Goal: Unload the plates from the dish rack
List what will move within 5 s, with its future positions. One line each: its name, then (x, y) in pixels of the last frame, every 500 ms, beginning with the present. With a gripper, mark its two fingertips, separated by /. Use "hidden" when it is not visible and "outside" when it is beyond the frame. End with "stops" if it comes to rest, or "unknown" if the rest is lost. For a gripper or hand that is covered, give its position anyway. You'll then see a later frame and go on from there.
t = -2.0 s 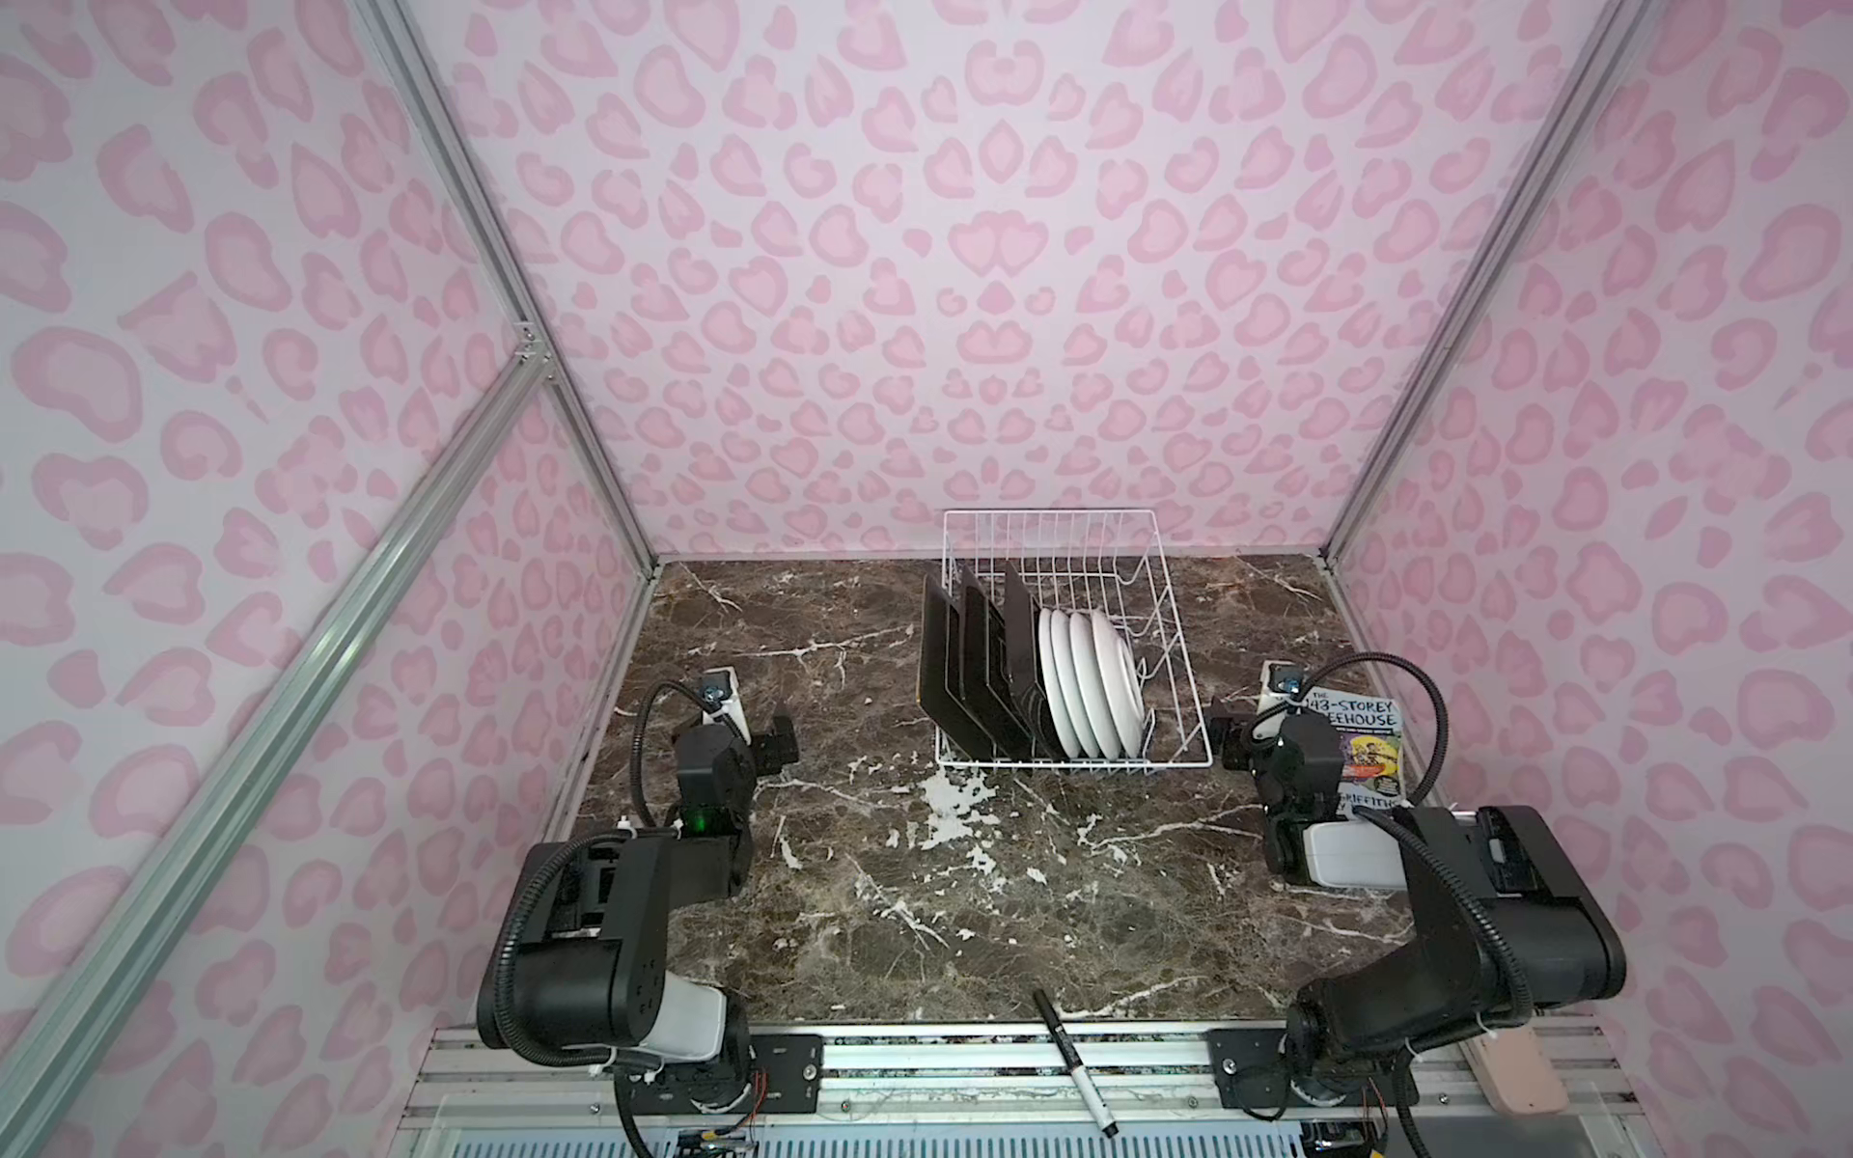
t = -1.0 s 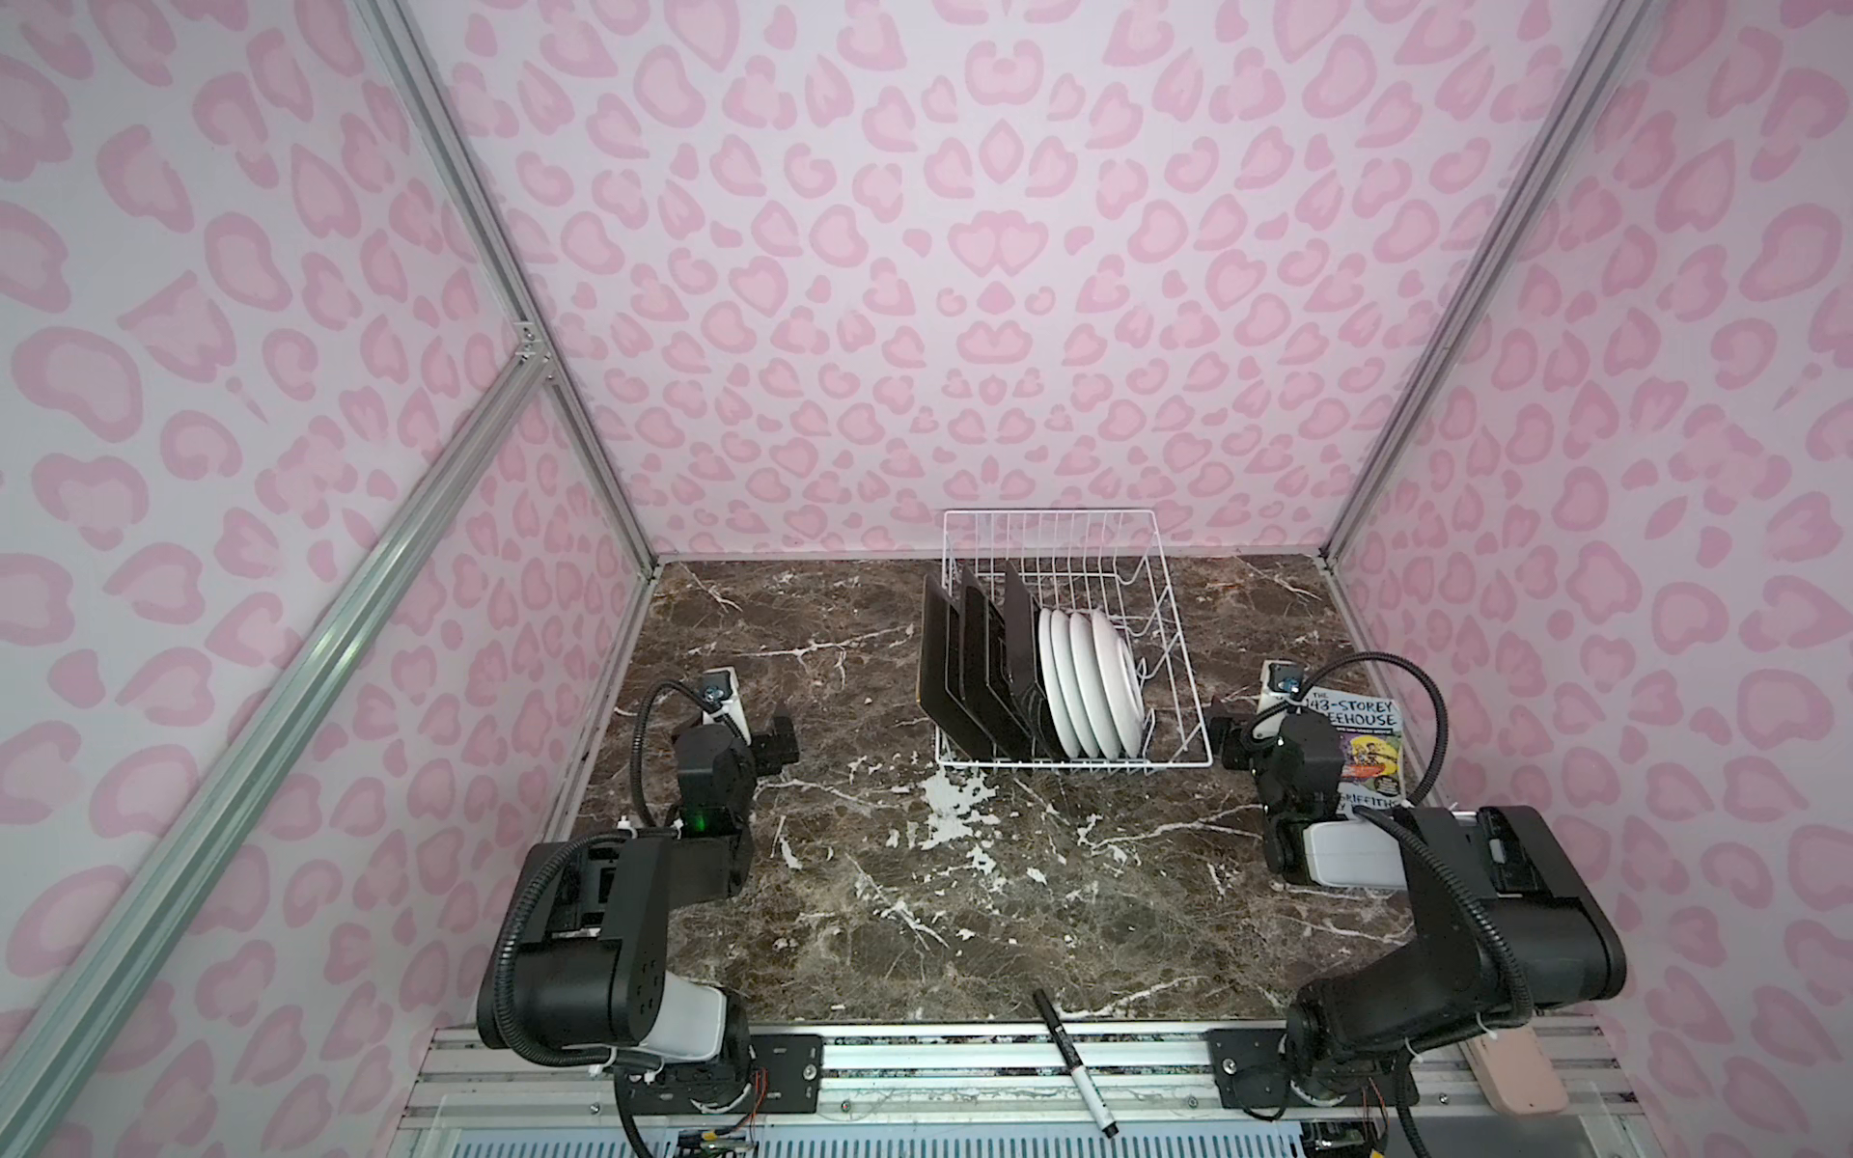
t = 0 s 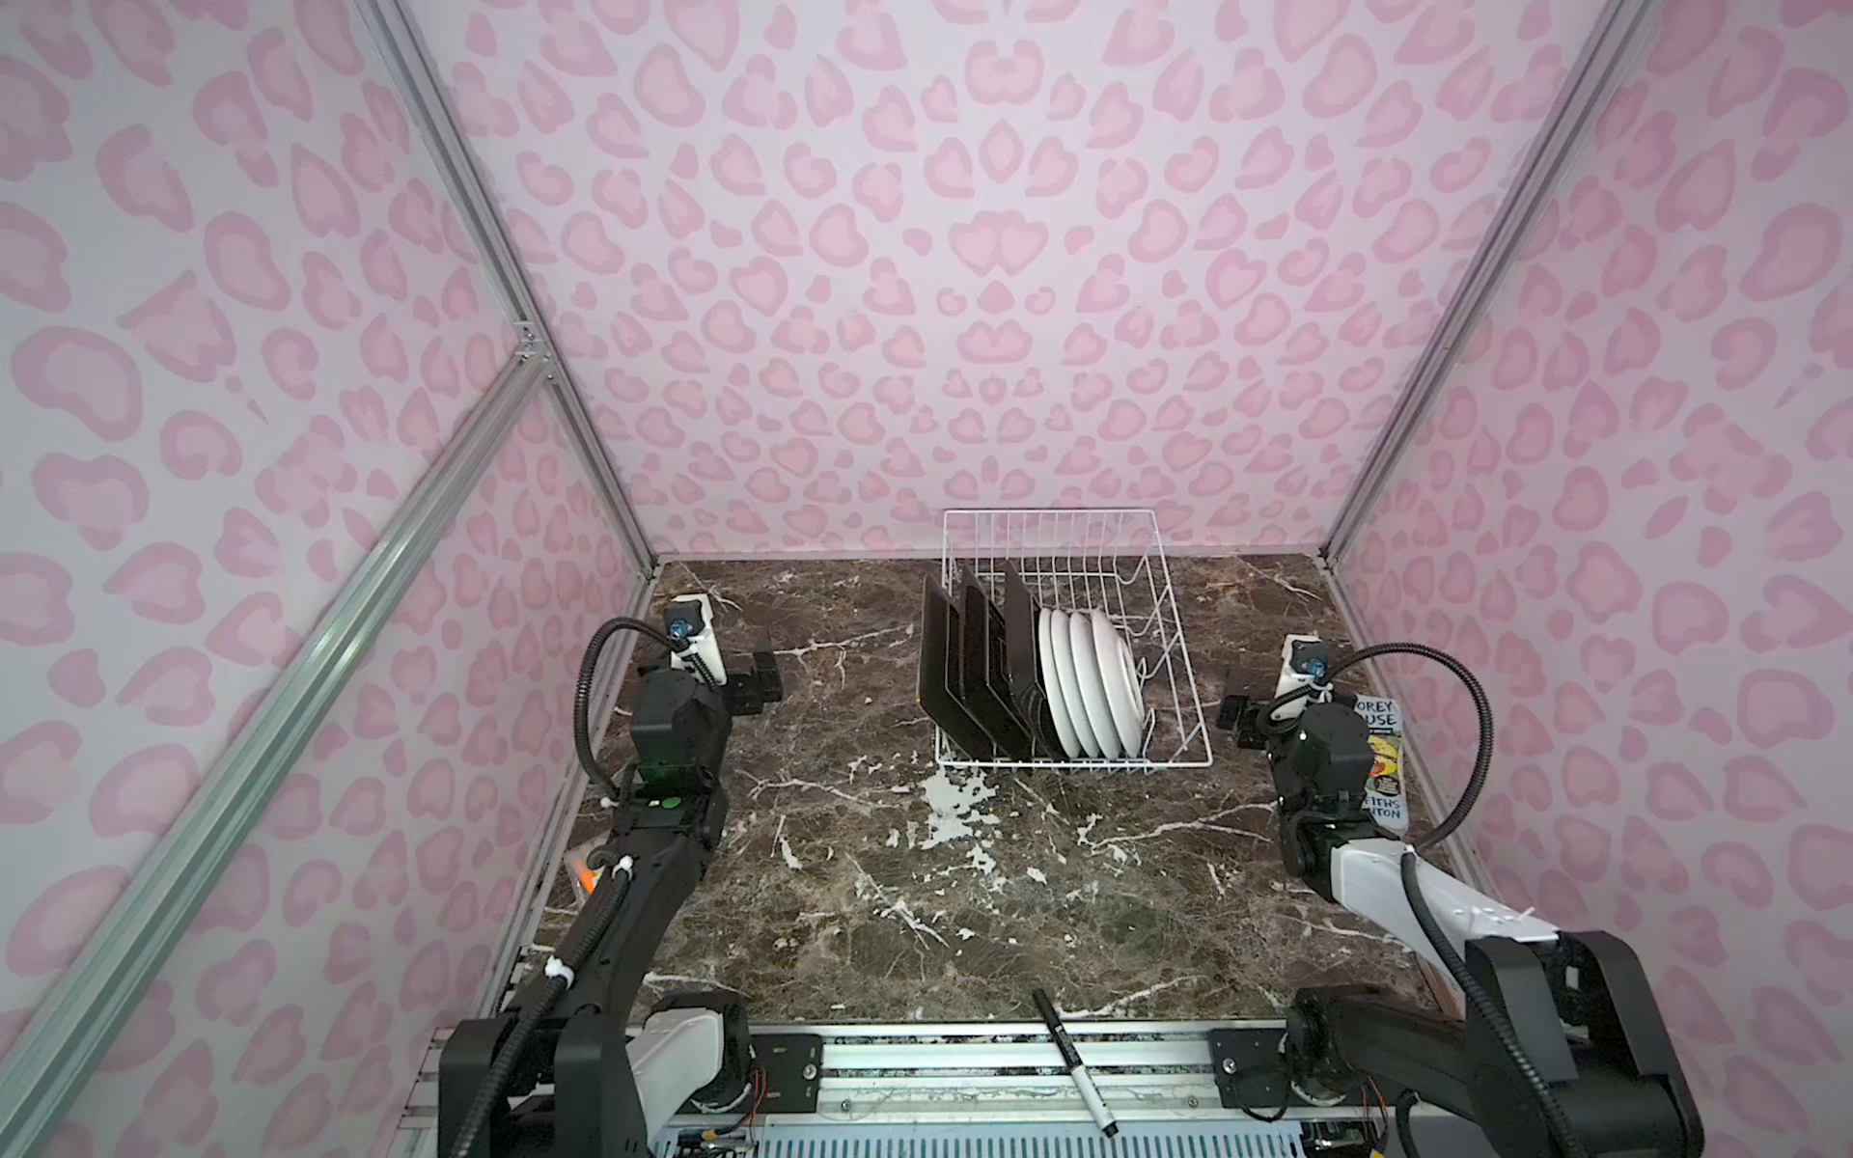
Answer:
black square plate: (958, 666) (958, 666) (958, 666) (958, 666) (958, 666) (958, 666) (956, 666) (955, 666) (954, 661) (943, 649) (928, 632)
robot's left gripper: (687, 637)/(766, 632) (712, 580)/(791, 582) (787, 599)/(852, 589) (856, 639)/(915, 623) (903, 652)/(950, 640) (924, 667)/(961, 657) (933, 668)/(962, 661) (951, 665)/(960, 662) (951, 662)/(960, 659) (944, 638)/(953, 634) (925, 622)/(935, 619)
robot's right gripper: (1232, 671)/(1312, 676) (1250, 646)/(1336, 653) (1217, 636)/(1296, 632) (1168, 641)/(1238, 627) (1154, 650)/(1223, 634) (1157, 651)/(1227, 636) (1167, 651)/(1240, 636) (1172, 652)/(1247, 634) (1147, 655)/(1214, 631) stops

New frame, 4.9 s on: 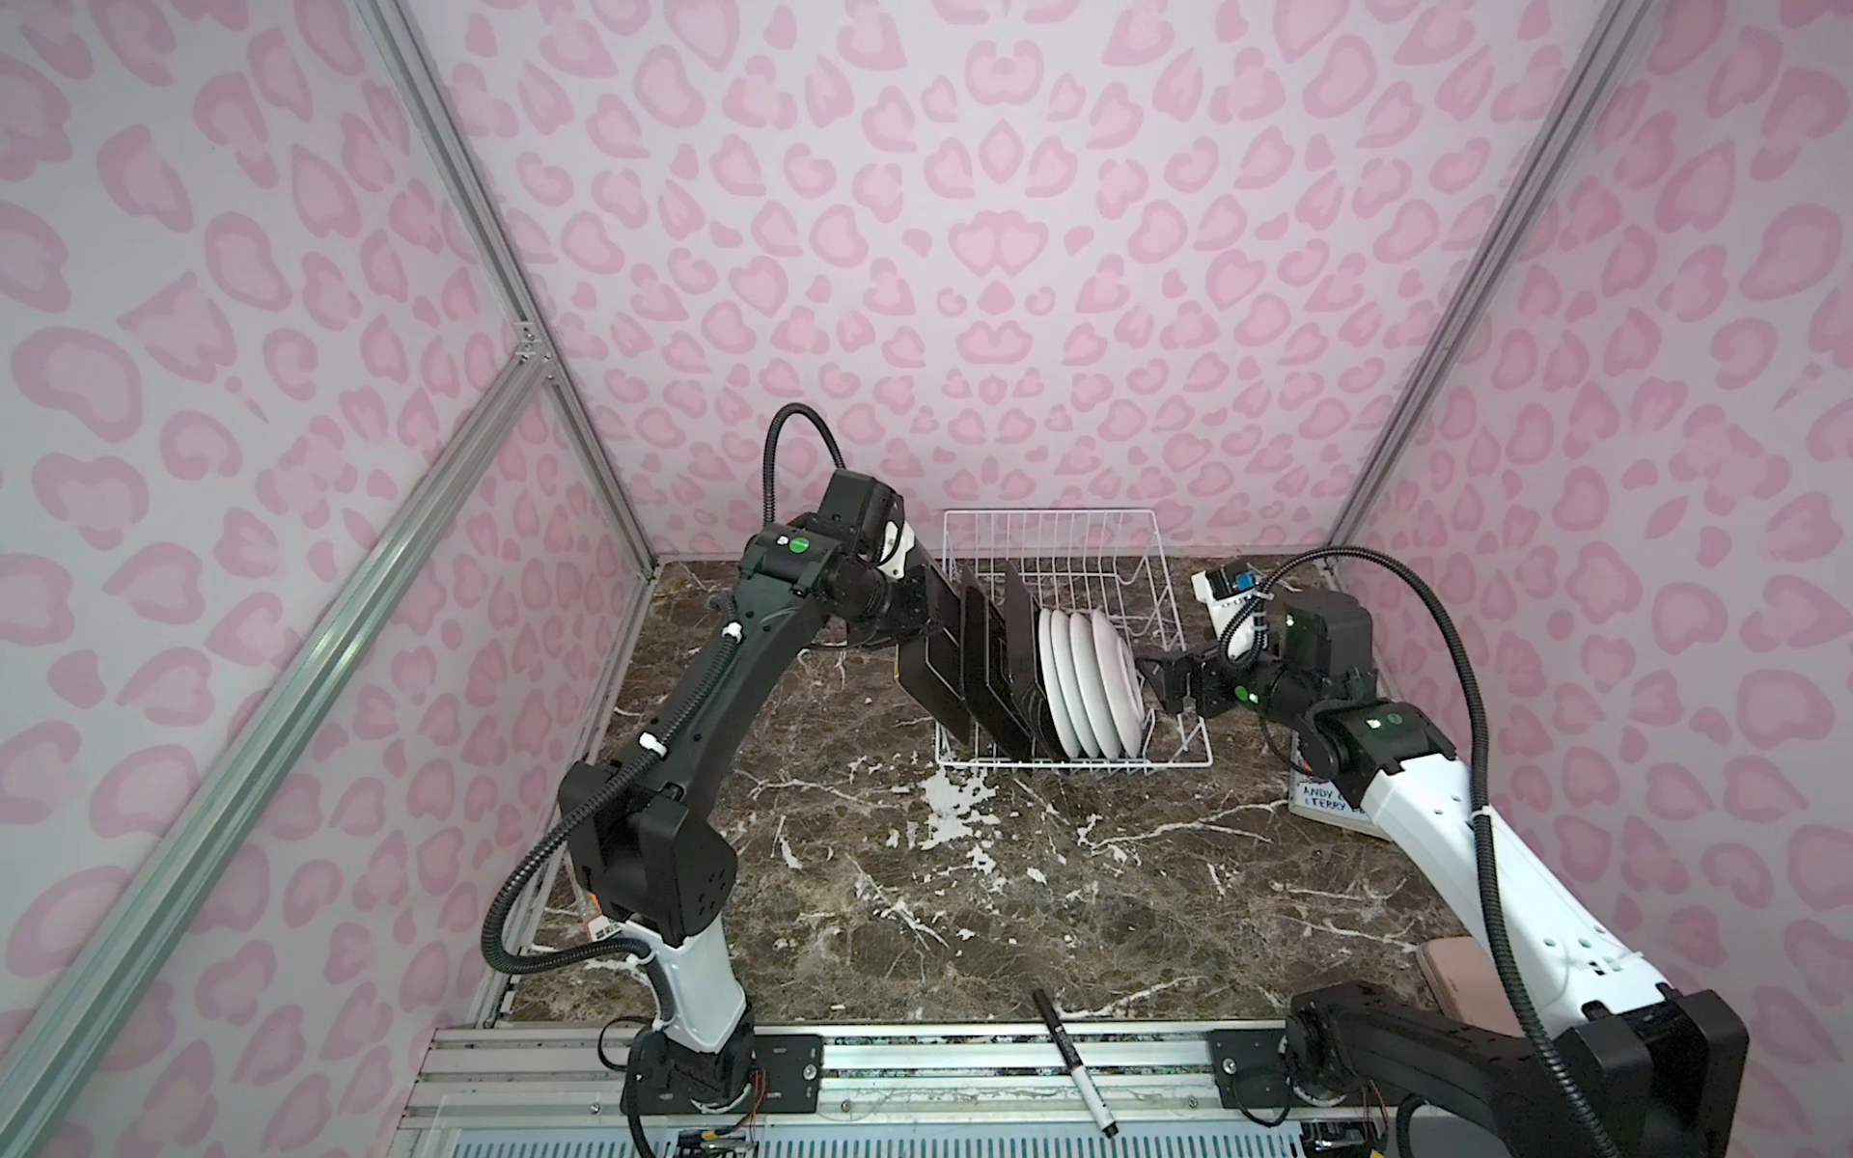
black square plate: (935, 640) (910, 611) (883, 582) (867, 561) (901, 544) (937, 562) (958, 574) (963, 580) stops
robot's left gripper: (931, 627)/(941, 624) (909, 605)/(920, 602) (875, 577)/(886, 574) (852, 574)/(863, 577) (865, 574)/(876, 582) (917, 601)/(923, 611) (952, 607)/(956, 617) (953, 604)/(956, 615) (956, 616)/(958, 627) stops
robot's right gripper: (1138, 659)/(1203, 633) (1134, 665)/(1199, 640) (1131, 653)/(1197, 633) (1127, 609)/(1192, 611) (1111, 567)/(1167, 584) (1099, 528)/(1141, 555) (1056, 536)/(1093, 562) (1034, 551)/(1067, 575) (1011, 574)/(1037, 594) (1004, 588)/(1019, 601) (1007, 591)/(1009, 593)

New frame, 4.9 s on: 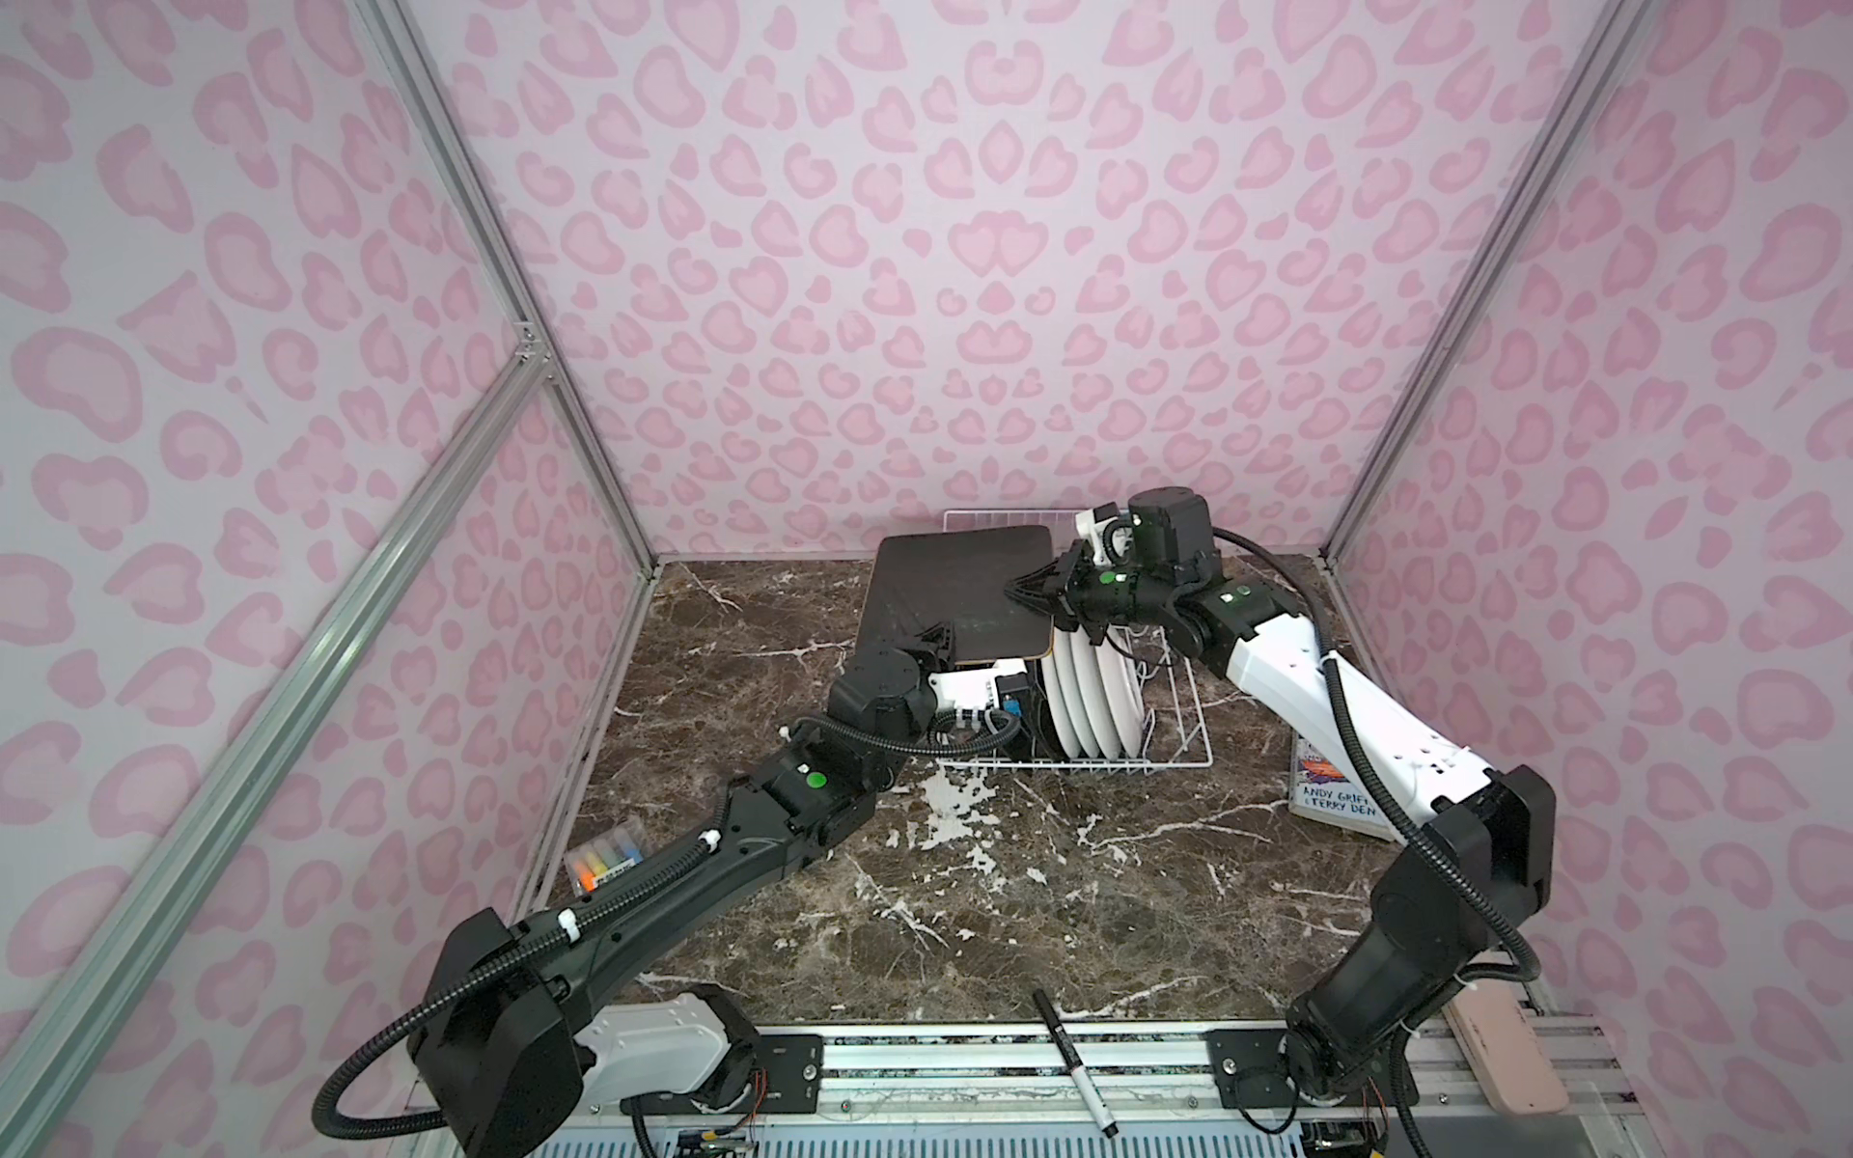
black square plate: (955, 596) (989, 584) (1023, 571) (1057, 559) (1039, 554) (1018, 560) (1007, 560) (1000, 559) (1003, 559) (1002, 565) (964, 550)
robot's left gripper: (948, 623)/(950, 633) (945, 590)/(964, 646) (903, 572)/(951, 633) (796, 498)/(884, 525) (867, 549)/(913, 528) (926, 577)/(954, 552) (951, 587)/(968, 571) (956, 587)/(966, 578) (959, 585)/(962, 582) (953, 587)/(957, 583) (922, 573)/(926, 569)
robot's right gripper: (1007, 592)/(1009, 595) (1025, 578)/(1028, 583) (1089, 548)/(1092, 553) (1107, 551)/(1110, 555) (1093, 544)/(1095, 548) (1069, 547)/(1071, 550) (1057, 549)/(1059, 553) (1048, 548)/(1050, 551) (1046, 547)/(1048, 551) (1043, 544)/(1049, 558) (1053, 526)/(1086, 545)

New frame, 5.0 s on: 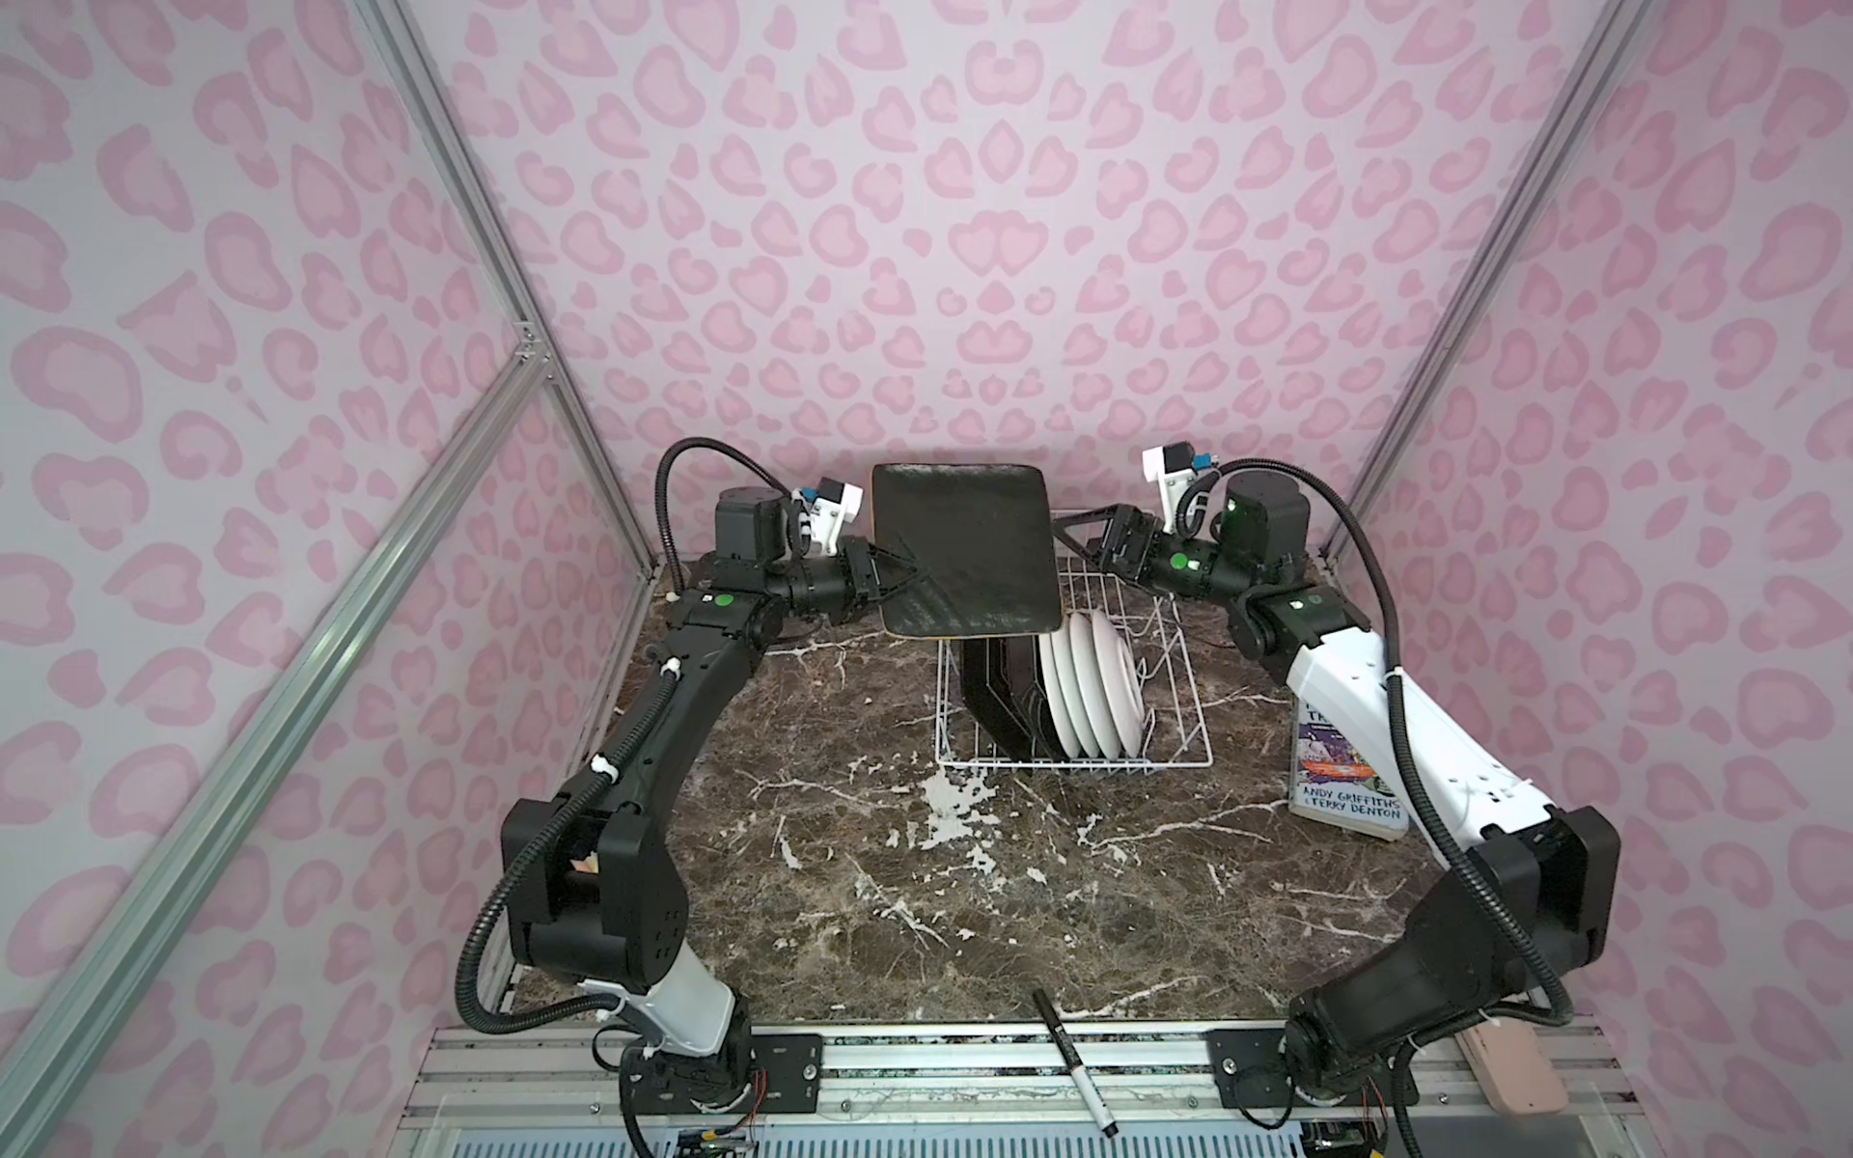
black square plate: (964, 550) (890, 550) (825, 570) (812, 608) (818, 632) (815, 648) (810, 661) (802, 669) stops
robot's left gripper: (922, 573)/(926, 569) (854, 552)/(860, 548) (781, 594)/(790, 591) (772, 627)/(781, 625) (784, 634)/(792, 633) (774, 651)/(781, 649) (777, 669)/(784, 666) (767, 678)/(772, 674) (765, 685)/(773, 679) (756, 697)/(768, 688) (740, 706)/(764, 690)
robot's right gripper: (1053, 526)/(1086, 545) (1019, 600)/(1076, 574) (991, 652)/(1048, 600) (990, 664)/(1046, 609) (990, 675)/(1046, 619) (989, 677)/(1045, 621) (971, 680)/(1027, 622) stops

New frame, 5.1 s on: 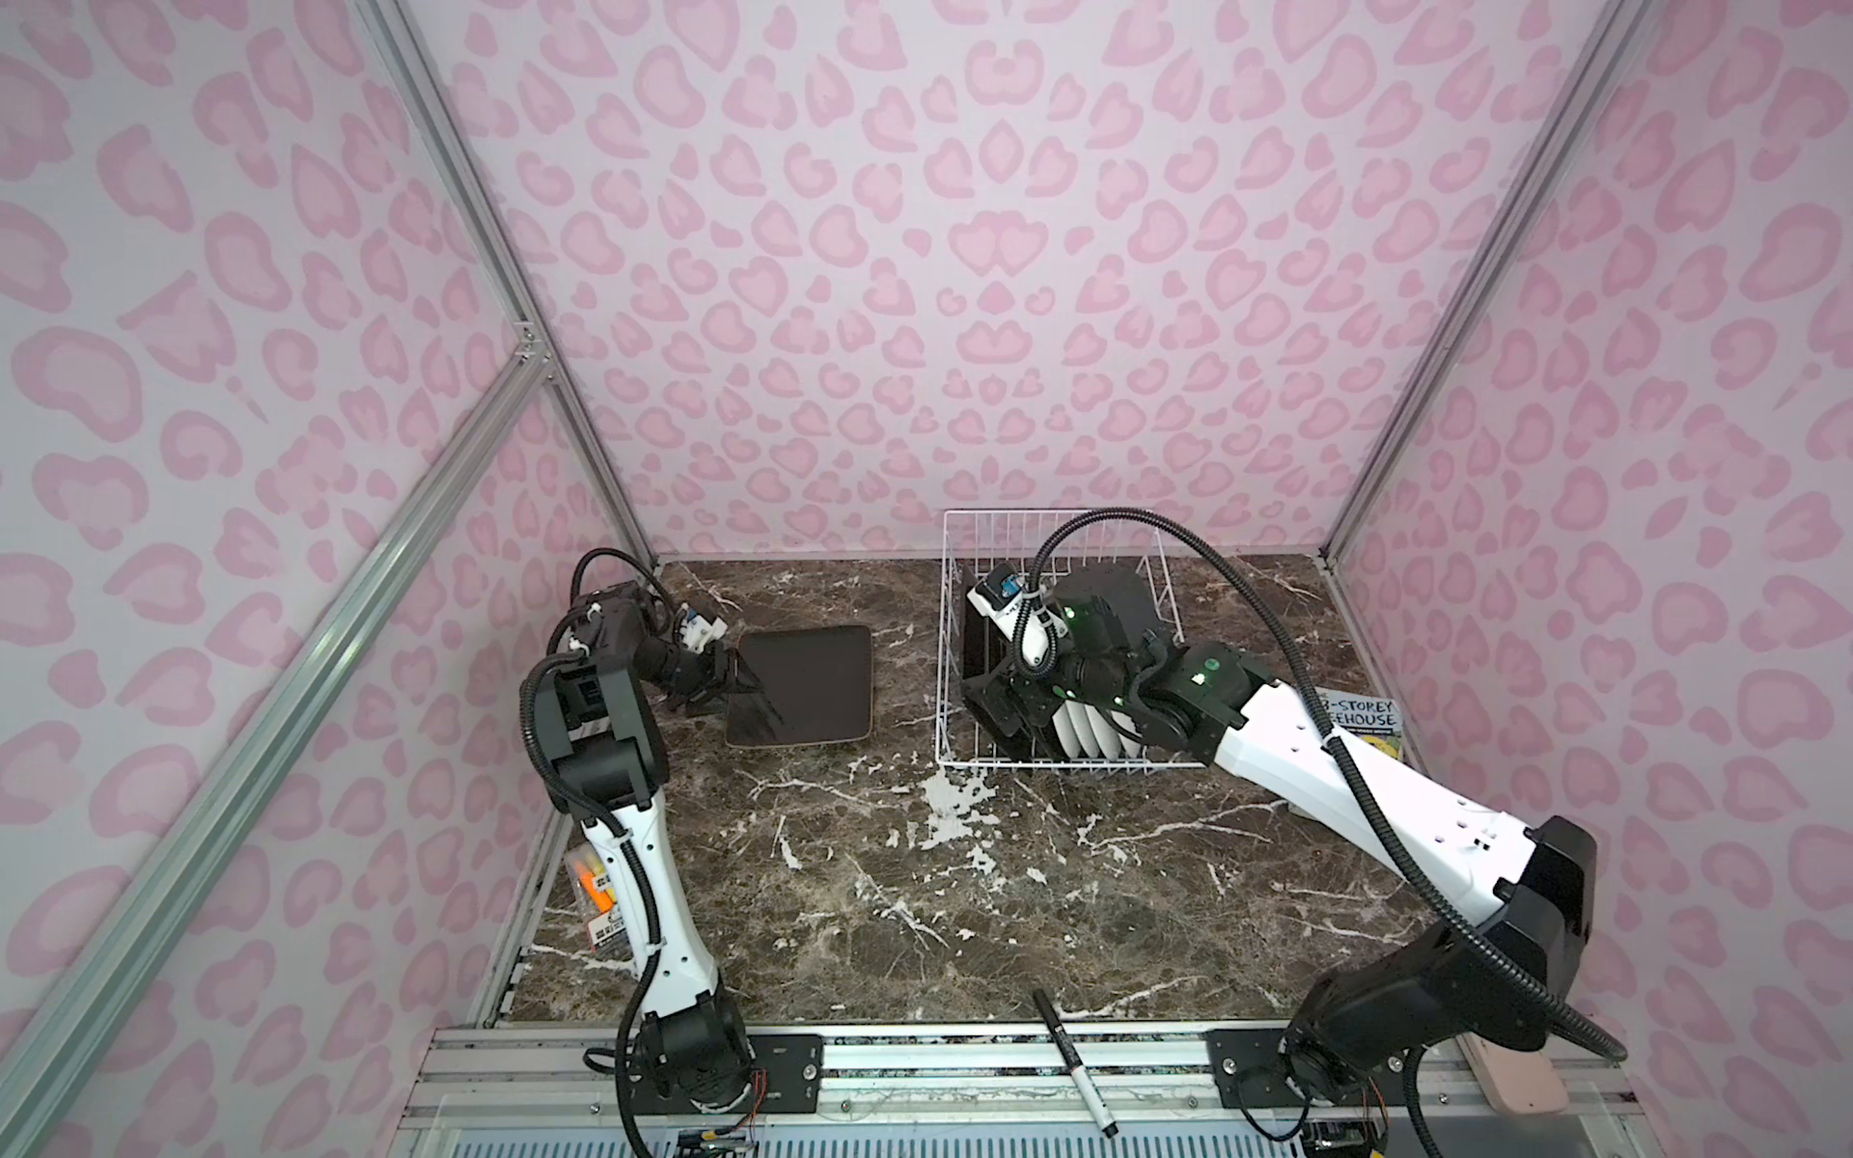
robot's left gripper: (739, 707)/(764, 690) (709, 704)/(749, 684) (694, 654)/(741, 633) (728, 596)/(786, 580) (789, 589)/(857, 580) (864, 611)/(933, 607) (924, 641)/(986, 636) (951, 645)/(995, 640) (963, 655)/(1001, 650) stops
robot's right gripper: (964, 686)/(1019, 626) (969, 682)/(1025, 622) (977, 668)/(1037, 611) (994, 661)/(1061, 609) (1030, 660)/(1101, 617) (1059, 663)/(1132, 630) stops

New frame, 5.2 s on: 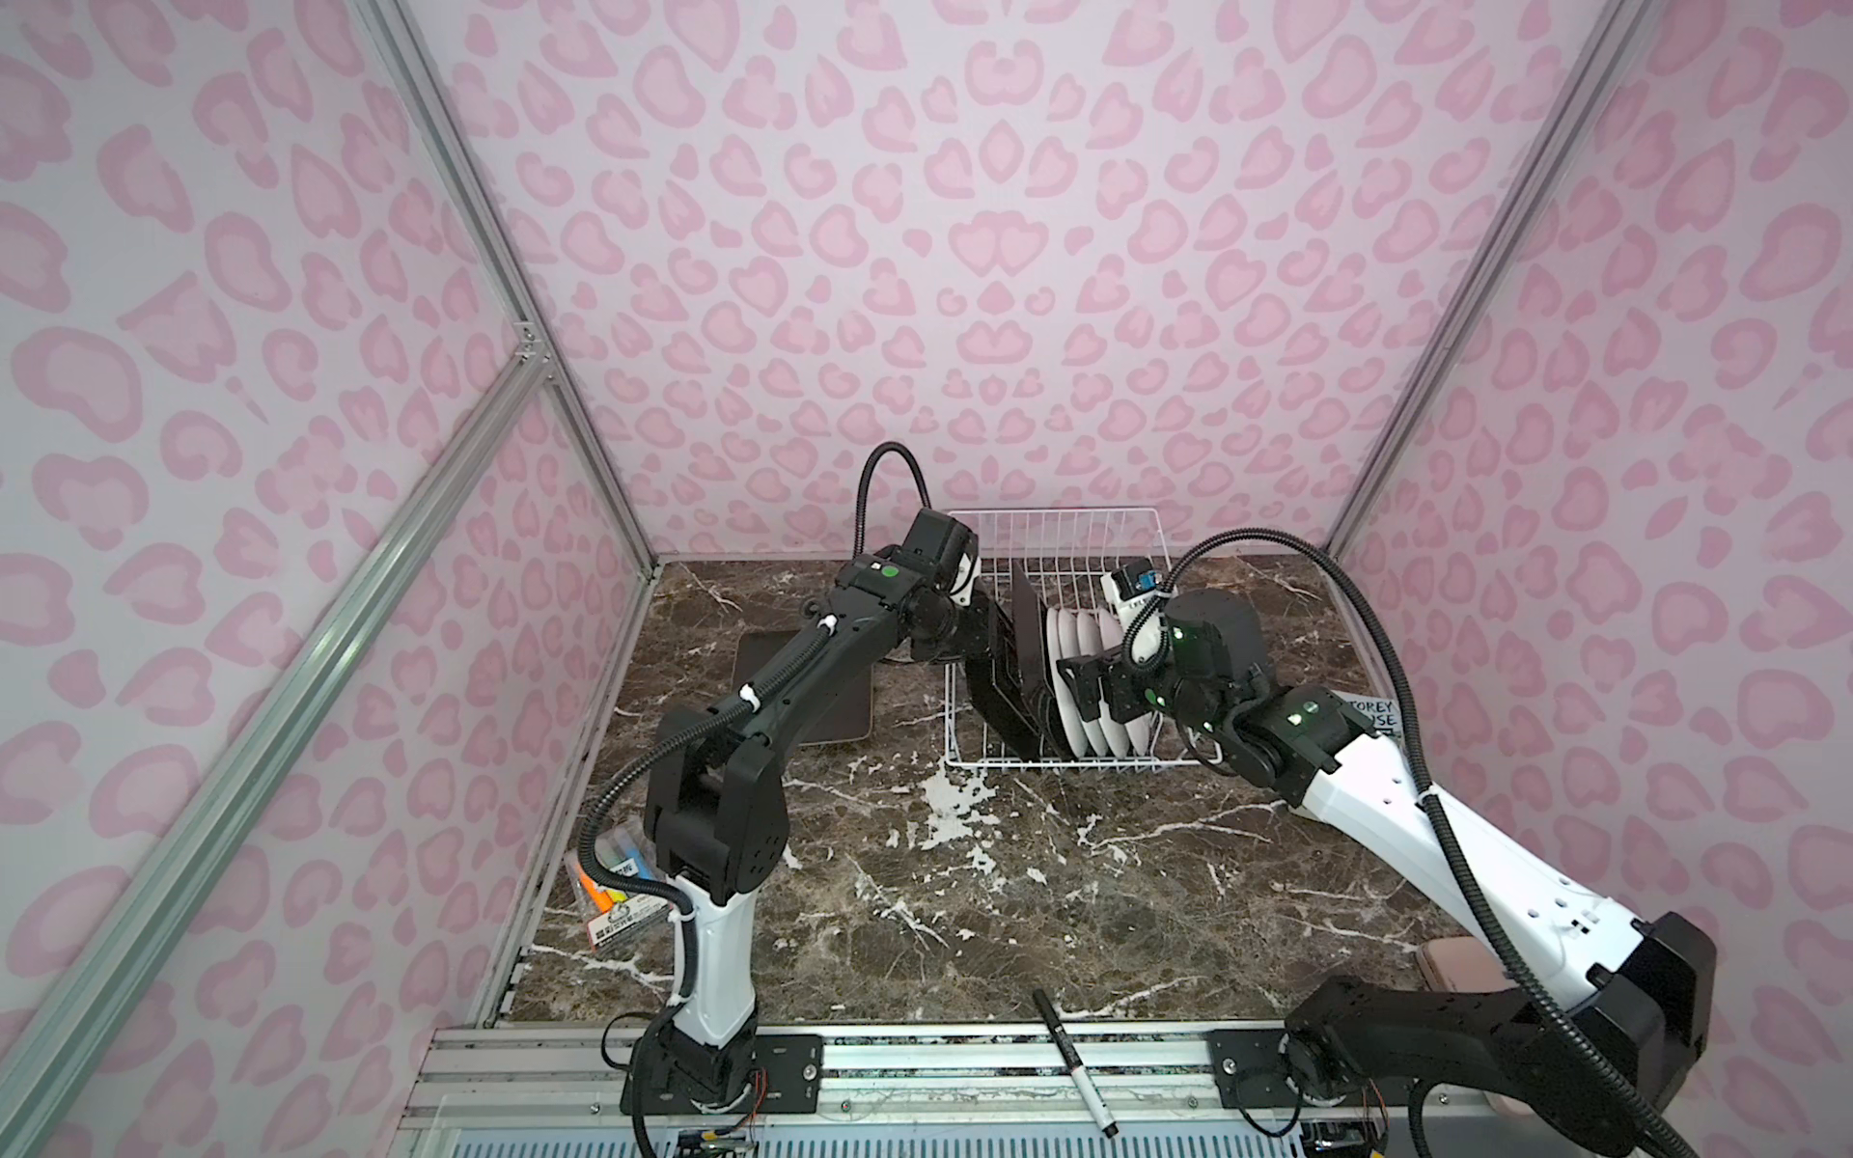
black square plate: (1002, 672) (1002, 672) (1000, 671) (987, 665) (980, 658) (972, 648) (964, 639) (949, 627) (929, 605) (913, 577) (900, 562)
robot's left gripper: (975, 653)/(1004, 650) (986, 651)/(1003, 648) (989, 650)/(1003, 647) (987, 648)/(996, 646) (982, 644)/(991, 641) (973, 630)/(983, 628) (965, 623)/(975, 620) (952, 613)/(962, 610) (934, 595)/(944, 593) (905, 570)/(916, 572) (899, 581)/(909, 588)
robot's right gripper: (1060, 664)/(1131, 635) (1061, 664)/(1132, 636) (1062, 664)/(1133, 636) (1061, 659)/(1132, 631) (1060, 659)/(1132, 631) (1059, 658)/(1129, 630) (1056, 657)/(1126, 629) (1052, 654)/(1121, 627) (1049, 650)/(1119, 624) (1056, 624)/(1124, 607) (1093, 584)/(1145, 600)

